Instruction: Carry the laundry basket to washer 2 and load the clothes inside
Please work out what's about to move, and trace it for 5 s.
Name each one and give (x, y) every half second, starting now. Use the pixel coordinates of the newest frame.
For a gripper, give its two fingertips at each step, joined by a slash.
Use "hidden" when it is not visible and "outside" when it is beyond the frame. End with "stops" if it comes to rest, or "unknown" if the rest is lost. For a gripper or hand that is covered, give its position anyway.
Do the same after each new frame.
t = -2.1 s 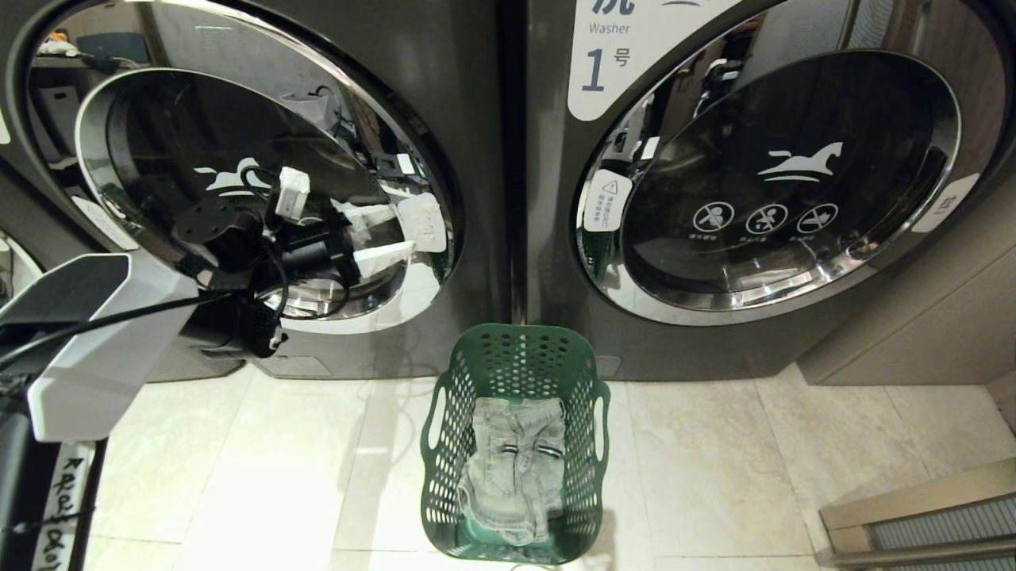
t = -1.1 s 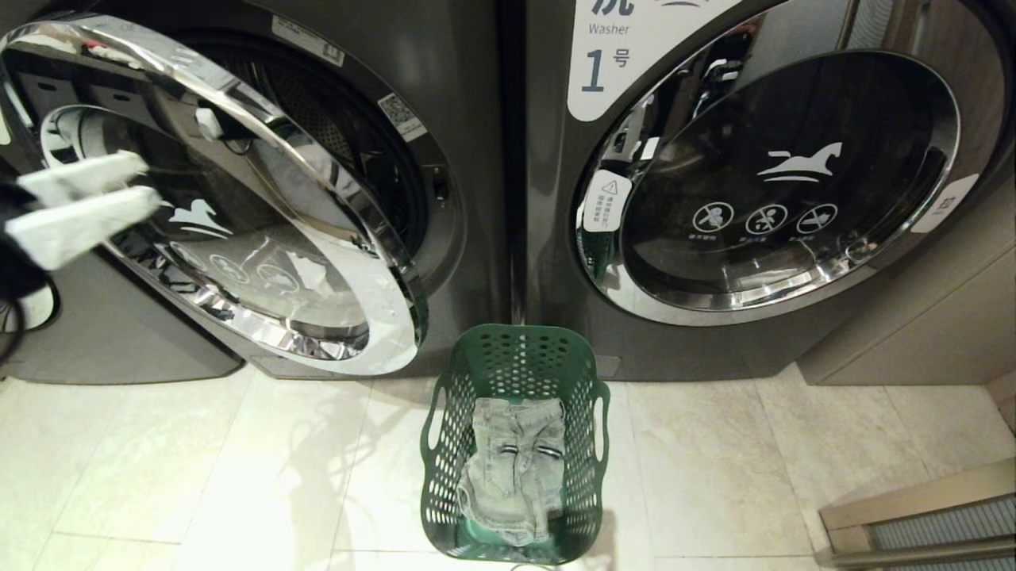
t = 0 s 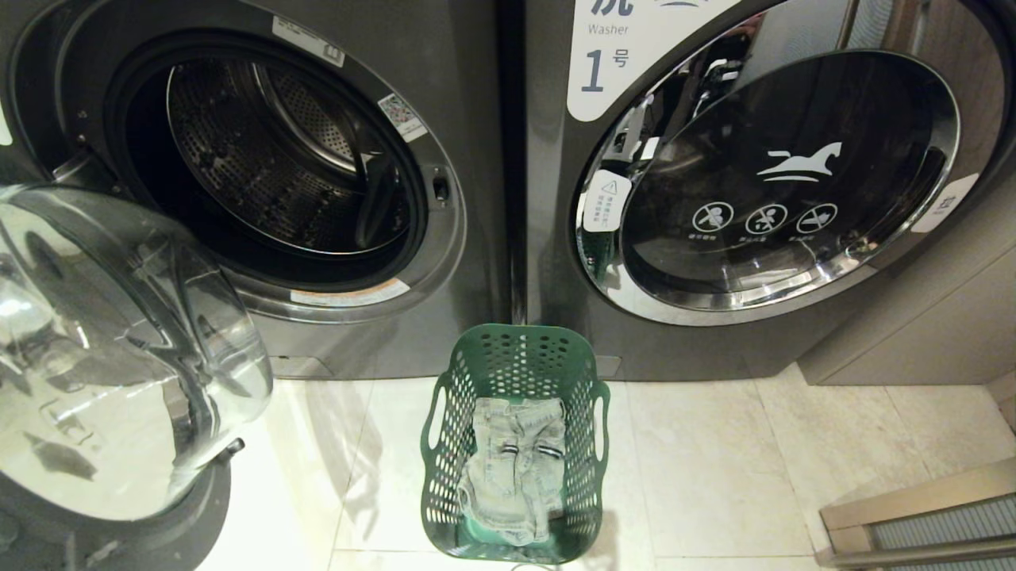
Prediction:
round glass washer door: (92, 377) (69, 389) (58, 395) (65, 391) (57, 396) (34, 397) (22, 362) (14, 318) (15, 325) (16, 329) (15, 319)

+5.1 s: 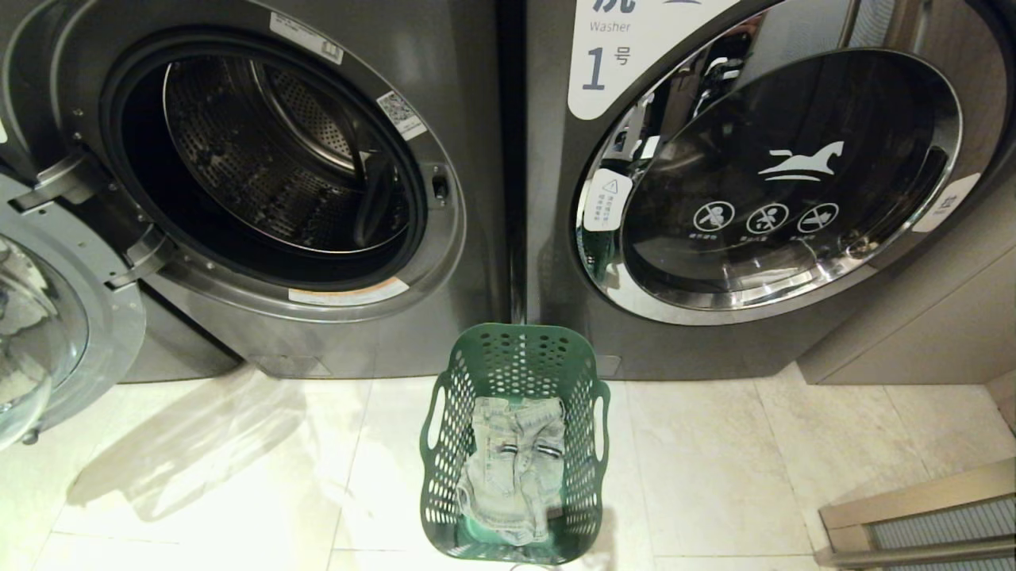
robot's left gripper: outside (130, 366)/(133, 366) outside outside stops

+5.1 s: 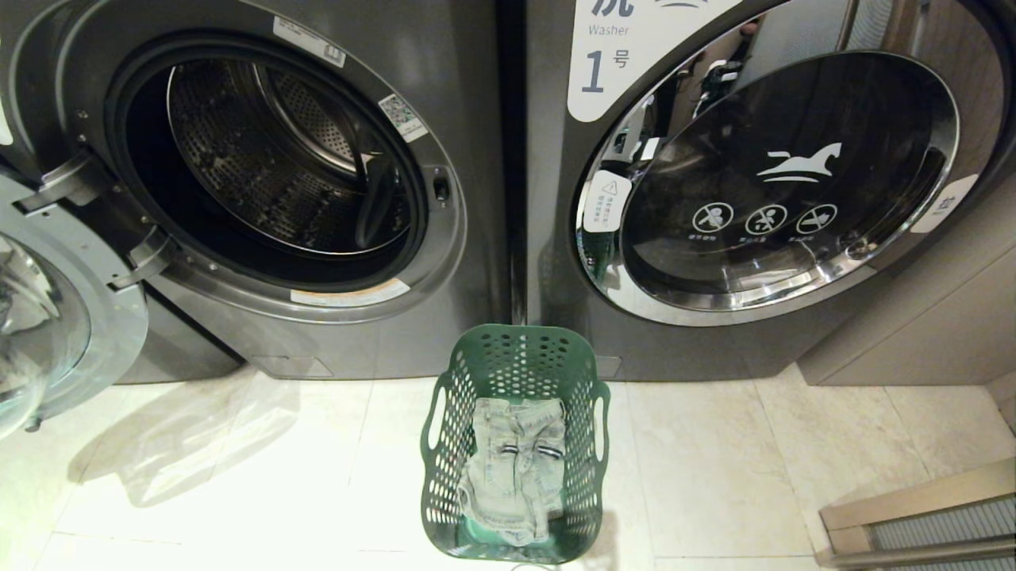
round glass washer door: (14, 311) (14, 311) (20, 307) (26, 303) (46, 295) (75, 288) (116, 284) (152, 282) stops
grey-green denim shorts: (514, 468) (514, 468) (529, 468) (548, 469) (584, 468) (630, 468) (678, 466) (709, 466) stops

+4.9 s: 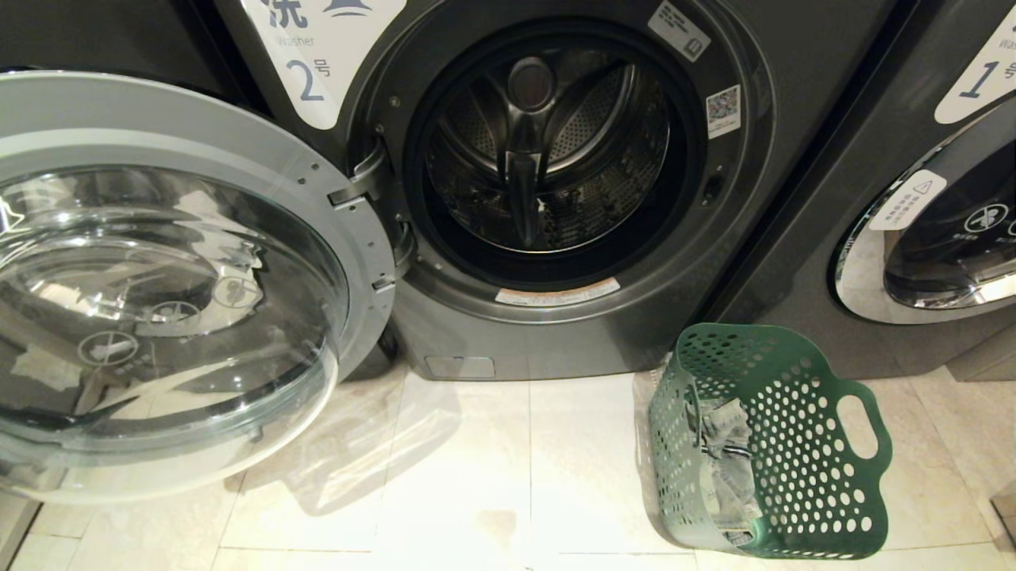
round glass washer door: (156, 281) (156, 281) (145, 311) (131, 349) (124, 365) (120, 371) (116, 377) (110, 373) (103, 369) stops
grey-green denim shorts: (713, 466) (713, 466) (718, 484) (724, 505) (726, 514) (727, 517) (729, 520) (731, 513) (735, 505) stops
robot's right gripper: outside outside outside outside outside outside outside outside outside outside (892, 540)/(934, 556)

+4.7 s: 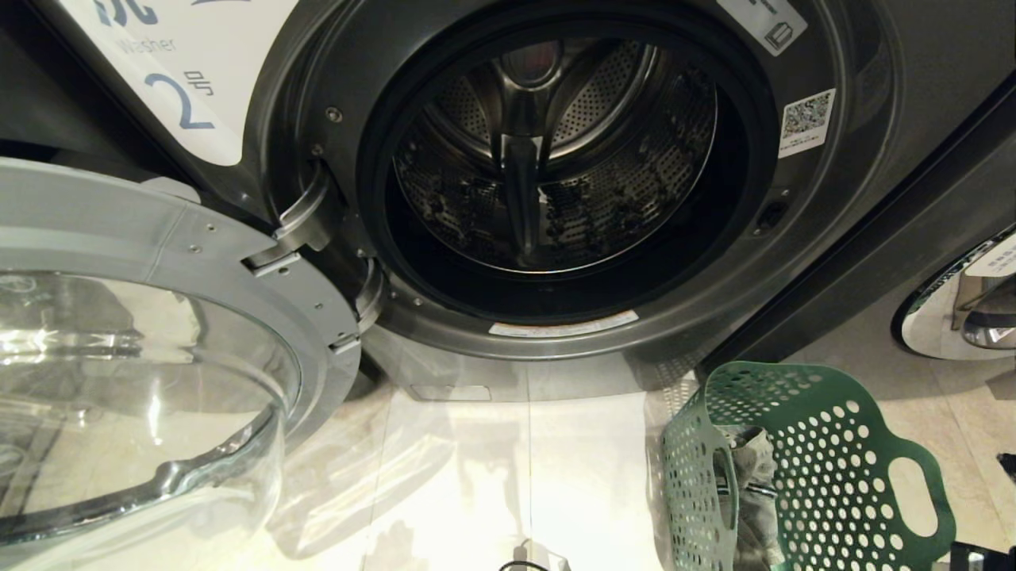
robot's right gripper: (942, 566)/(946, 567) (861, 509)/(922, 536) (800, 481)/(865, 512) (769, 478)/(830, 500) (747, 466)/(803, 485) (733, 457)/(785, 479) (728, 438)/(776, 462) (730, 450)/(780, 474) (742, 461)/(781, 480) (750, 465)/(754, 467) (751, 478)/(755, 479)

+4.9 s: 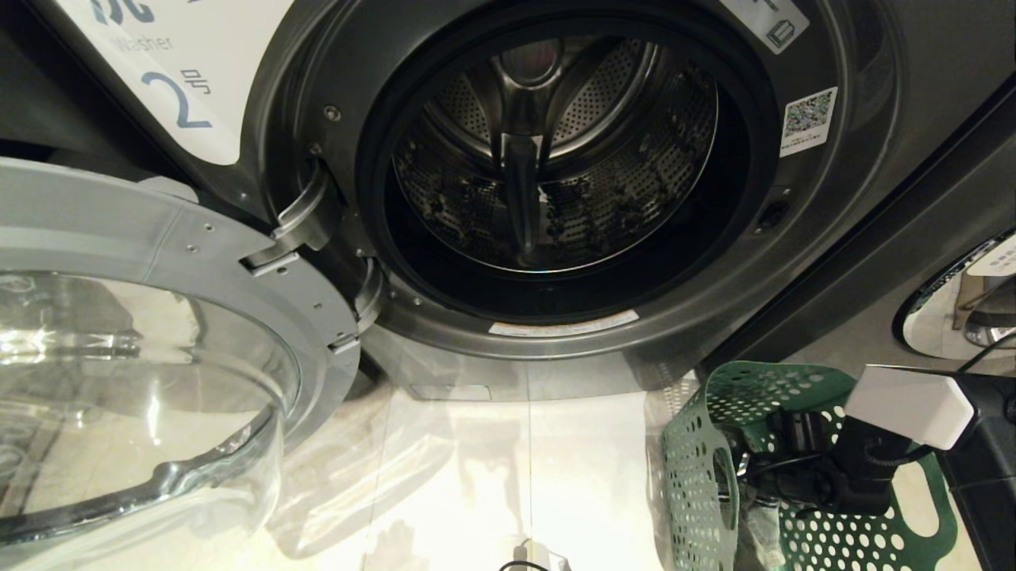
grey-green denim shorts: (735, 503) (742, 507) (784, 512) (825, 514) (820, 461) (814, 408) (796, 355) (690, 308) (649, 320) (603, 317) (575, 314)
robot's right gripper: (749, 475)/(752, 477) (781, 497)/(785, 499) (845, 512)/(851, 514) (944, 503)/(951, 504) outside (1001, 322)/(1009, 320) (880, 199)/(887, 197) (769, 175)/(776, 173) (679, 187)/(685, 185) (611, 174)/(617, 172) (600, 147)/(606, 146)

